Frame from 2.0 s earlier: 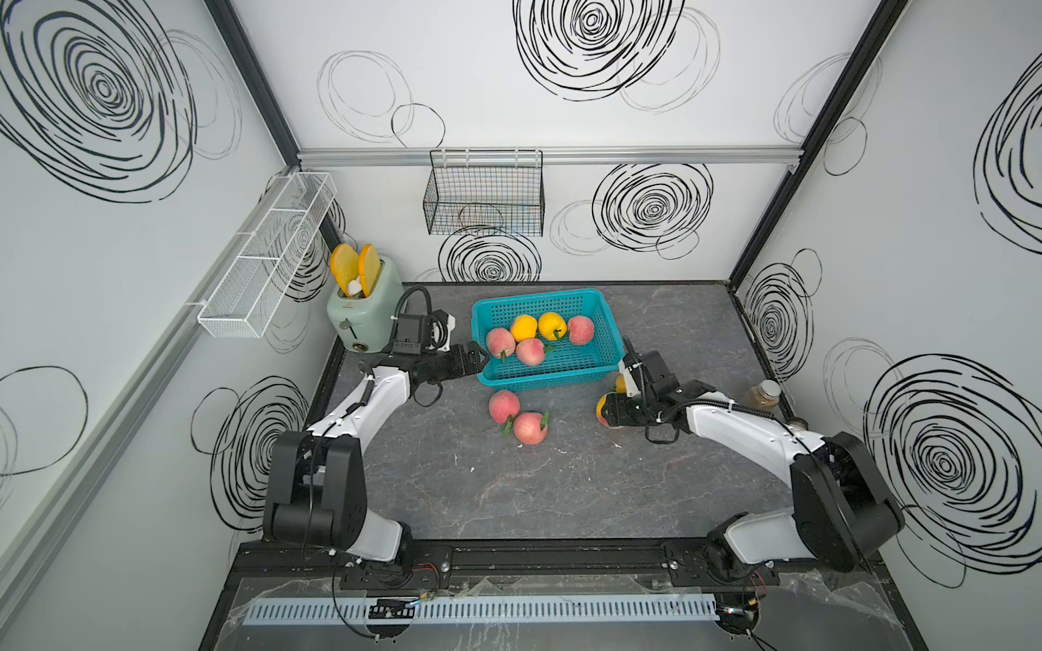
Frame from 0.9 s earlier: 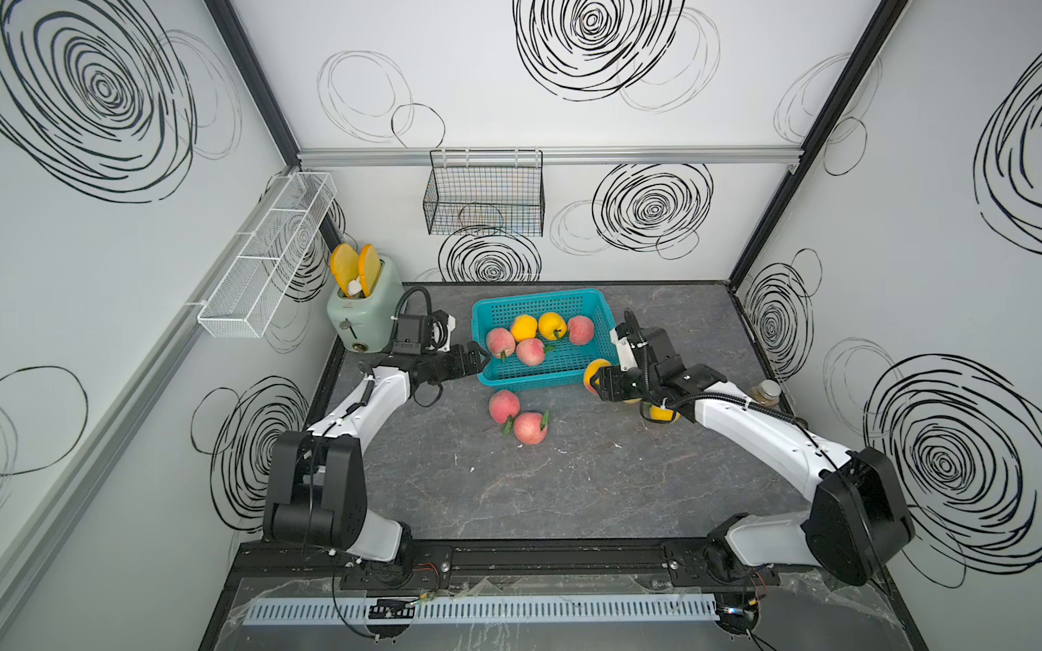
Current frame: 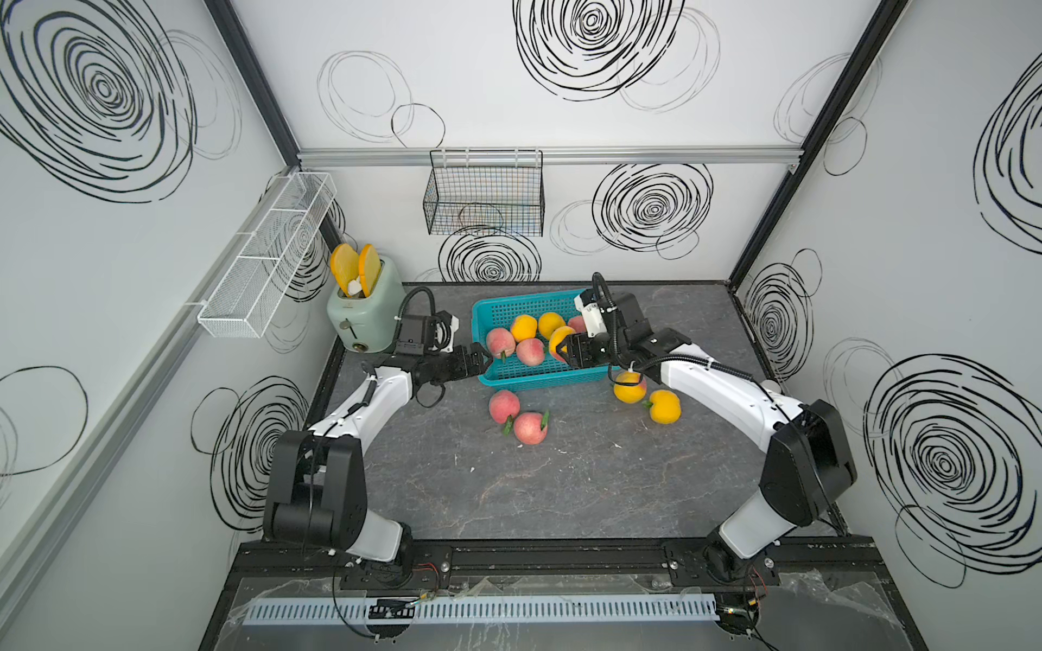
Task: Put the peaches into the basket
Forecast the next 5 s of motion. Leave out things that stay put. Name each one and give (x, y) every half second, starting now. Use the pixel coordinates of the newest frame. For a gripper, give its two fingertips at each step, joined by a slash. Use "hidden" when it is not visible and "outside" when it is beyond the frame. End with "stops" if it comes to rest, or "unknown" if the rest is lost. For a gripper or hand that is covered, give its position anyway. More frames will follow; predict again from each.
yellow peach: (567, 345) (535, 344) (518, 351) (513, 358) (508, 364) stops
left gripper: (488, 369)/(485, 347) (491, 369)/(487, 348) (492, 370)/(488, 348) (492, 371)/(488, 348) (492, 371)/(488, 348) (492, 371)/(488, 348) (492, 371)/(488, 348) (492, 371)/(488, 348) (498, 379)/(495, 356) (501, 408)/(501, 384) (504, 423)/(505, 395)
right gripper: (567, 365)/(563, 339) (535, 363)/(532, 337) (518, 368)/(514, 342) (513, 373)/(509, 349) (509, 377)/(504, 354) (508, 380)/(503, 356) (508, 381)/(502, 355) (508, 376)/(500, 349) (529, 387)/(520, 362) (561, 410)/(551, 384) (586, 422)/(575, 396)

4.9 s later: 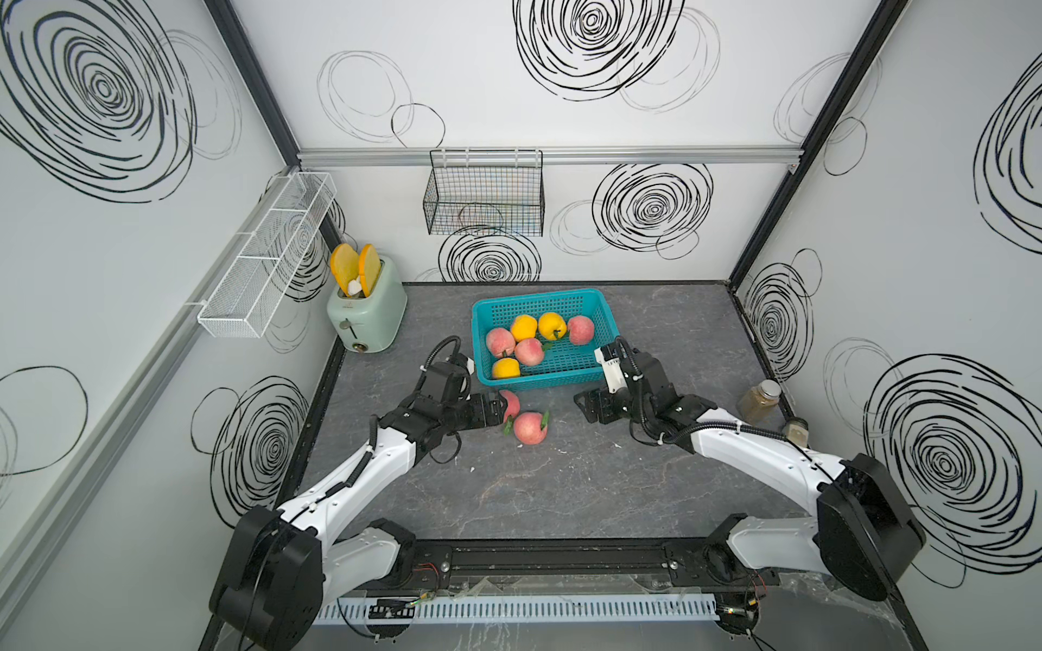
pink peach: (505, 407) (505, 407) (505, 407) (505, 407) (505, 407) (506, 405) (508, 404) (506, 407) (504, 407) (500, 402) (493, 375)
left gripper: (503, 423)/(505, 395) (508, 423)/(508, 395) (515, 423)/(513, 395) (518, 418)/(516, 392) (519, 417)/(516, 392) (519, 417)/(516, 392) (515, 417)/(512, 393) (511, 420)/(509, 394) (509, 422)/(507, 394) (504, 419)/(504, 392) (498, 399)/(501, 372)

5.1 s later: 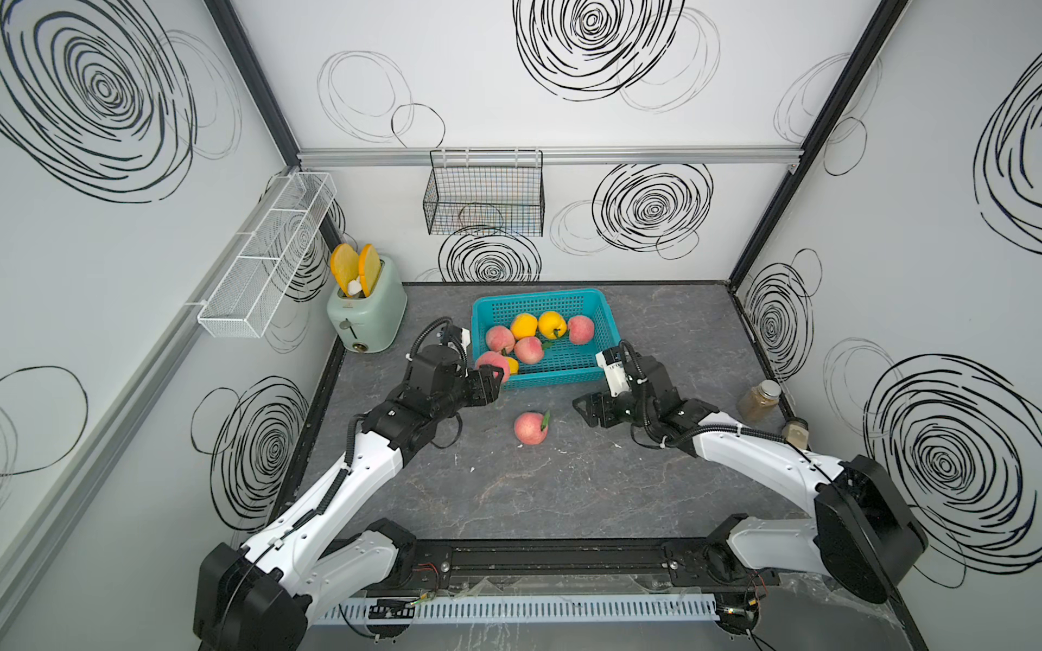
pink peach: (492, 369) (498, 355) (520, 340) (542, 325) (560, 317) (558, 333) (560, 345) (565, 355) stops
left gripper: (497, 395)/(500, 368) (503, 381)/(506, 353) (526, 362)/(530, 335) (550, 344)/(553, 316) (569, 332)/(572, 304) (571, 345)/(575, 319) (571, 353)/(575, 326) (570, 354)/(575, 327) (570, 351)/(575, 323) (567, 341)/(571, 314) (550, 347)/(554, 319)
right gripper: (588, 426)/(575, 400) (588, 425)/(575, 399) (601, 422)/(589, 395) (613, 419)/(603, 392) (624, 417)/(615, 389) stops

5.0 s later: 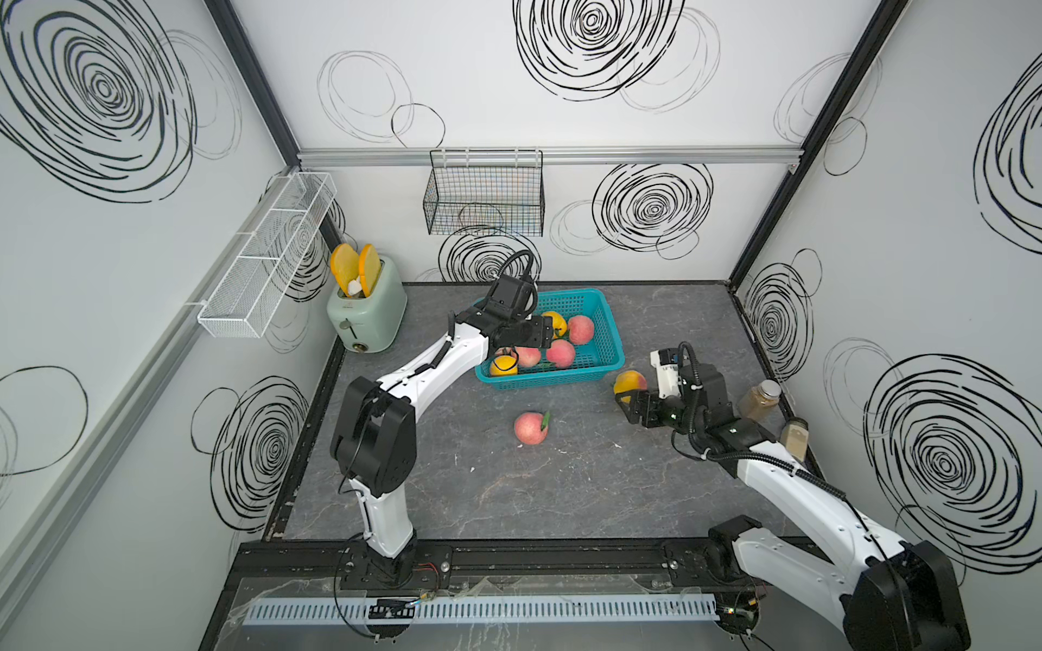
left gripper: (550, 347)/(554, 319) (535, 354)/(537, 326) (514, 363)/(515, 336) (496, 373)/(496, 345) stops
right gripper: (627, 422)/(617, 394) (628, 423)/(618, 395) (637, 422)/(629, 394) (653, 419)/(647, 392) (669, 417)/(667, 389) (662, 420)/(664, 392) (659, 418)/(661, 392) stops

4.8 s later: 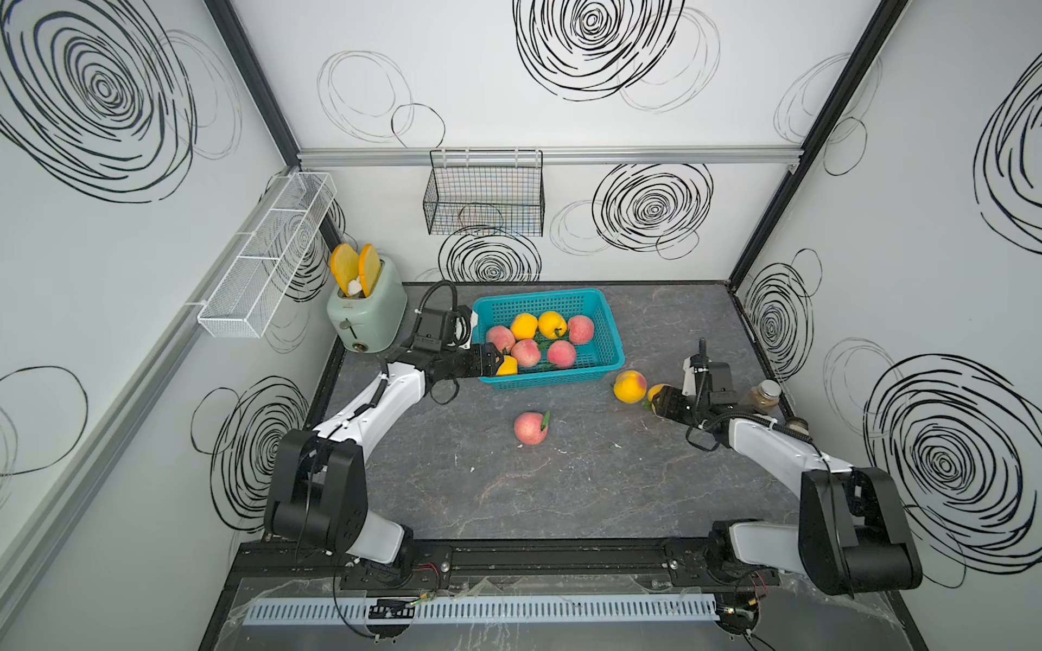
yellow peach: (663, 400) (663, 400) (667, 392) (666, 380) (636, 353) (603, 340) (591, 348) (587, 357) stops
left gripper: (498, 373)/(498, 347) (498, 373)/(498, 347) (498, 373)/(498, 347) (498, 373)/(498, 347) (498, 373)/(498, 347) (498, 373)/(498, 347) (498, 373)/(498, 347) (498, 373)/(498, 347) (503, 374)/(503, 348) (516, 387)/(519, 360) (524, 414)/(530, 386)
right gripper: (656, 413)/(659, 389) (656, 413)/(659, 389) (660, 408)/(663, 383) (661, 399)/(664, 372) (634, 374)/(634, 347) (602, 357)/(599, 331) (591, 356)/(588, 330) (589, 356)/(586, 331) (592, 358)/(589, 330) (603, 374)/(597, 347) (612, 389)/(604, 363)

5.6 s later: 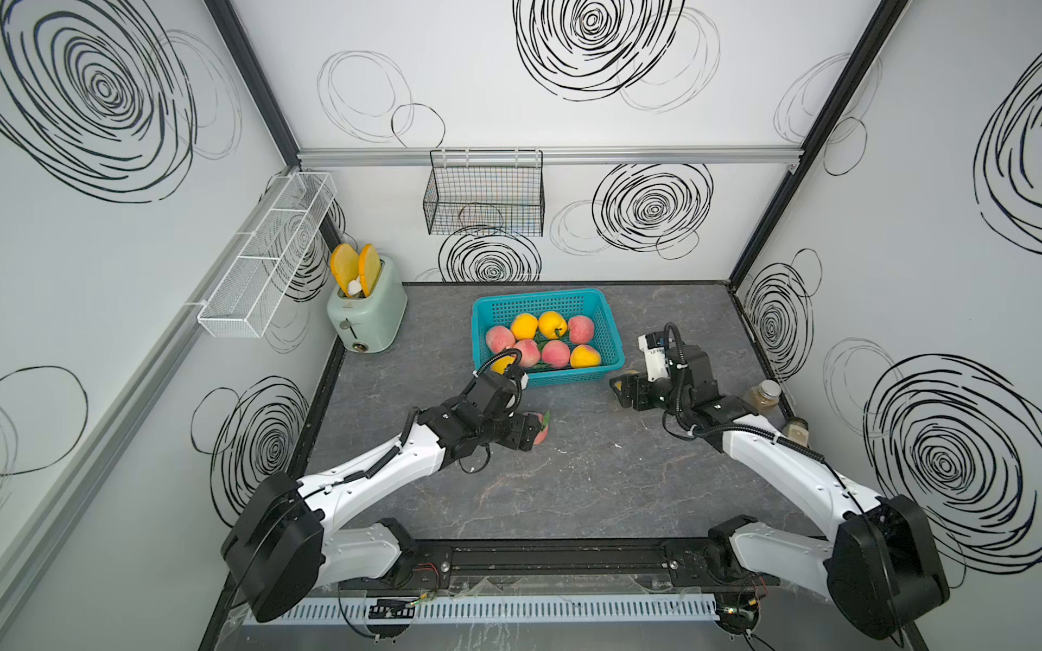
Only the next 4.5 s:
pink peach: (529, 428) (529, 428) (529, 428) (530, 427) (532, 425) (534, 421) (537, 416) (537, 415) (537, 413) (537, 401)
left gripper: (531, 449)/(541, 420) (532, 448)/(542, 418) (527, 448)/(537, 418) (532, 445)/(541, 416) (536, 442)/(544, 414) (539, 438)/(545, 411) (539, 436)/(543, 409) (537, 435)/(542, 407) (537, 433)/(542, 405) (534, 425)/(542, 397)

